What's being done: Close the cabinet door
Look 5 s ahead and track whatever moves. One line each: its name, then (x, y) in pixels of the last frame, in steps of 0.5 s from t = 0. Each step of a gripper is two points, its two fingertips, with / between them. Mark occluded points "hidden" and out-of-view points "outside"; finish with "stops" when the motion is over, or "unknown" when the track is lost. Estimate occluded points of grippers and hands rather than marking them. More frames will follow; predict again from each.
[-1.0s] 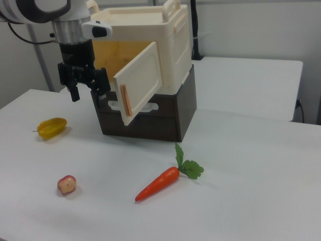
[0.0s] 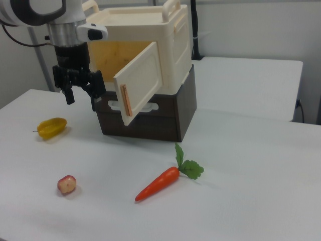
cream cabinet door with orange handle: (139, 82) (139, 82) (139, 82) (137, 82) (134, 81) (129, 78) (124, 75) (124, 71) (125, 67) (126, 63) (126, 63)
black robot gripper: (70, 104)/(95, 110) (84, 109)/(98, 113) (97, 114)/(102, 116) (120, 110)/(123, 110) (145, 102)/(147, 102) (128, 96)/(130, 95) (110, 89)/(113, 89) (104, 82)/(106, 81) (100, 74)/(102, 74) (96, 66)/(98, 66) (99, 69)/(101, 69)

